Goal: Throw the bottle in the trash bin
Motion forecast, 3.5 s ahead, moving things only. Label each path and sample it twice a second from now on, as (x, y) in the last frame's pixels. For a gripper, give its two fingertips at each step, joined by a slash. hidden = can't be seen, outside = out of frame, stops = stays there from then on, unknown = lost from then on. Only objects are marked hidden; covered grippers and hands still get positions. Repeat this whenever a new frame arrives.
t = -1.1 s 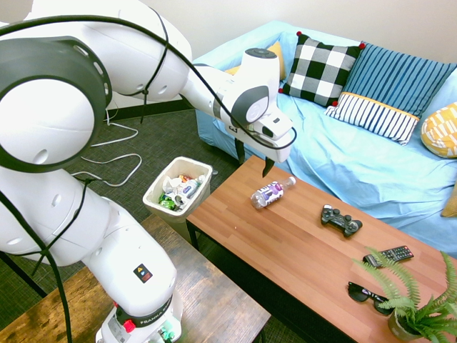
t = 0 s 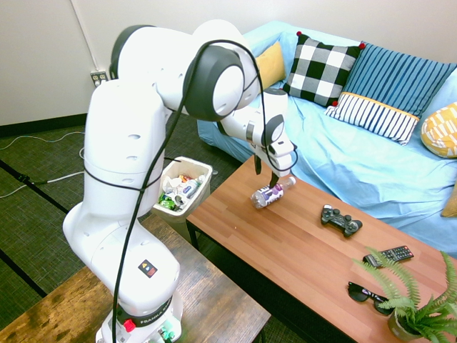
clear plastic bottle with purple label: (272, 193) (272, 193) (272, 193) (241, 178) (209, 163) (184, 154) (184, 169) (184, 184)
gripper: (272, 188)/(261, 174) (278, 198)/(268, 185) (280, 201)/(270, 189) (278, 199)/(270, 189) (240, 154)/(232, 149) (190, 153)/(182, 151) (194, 157)/(187, 156) (196, 160)/(187, 158)

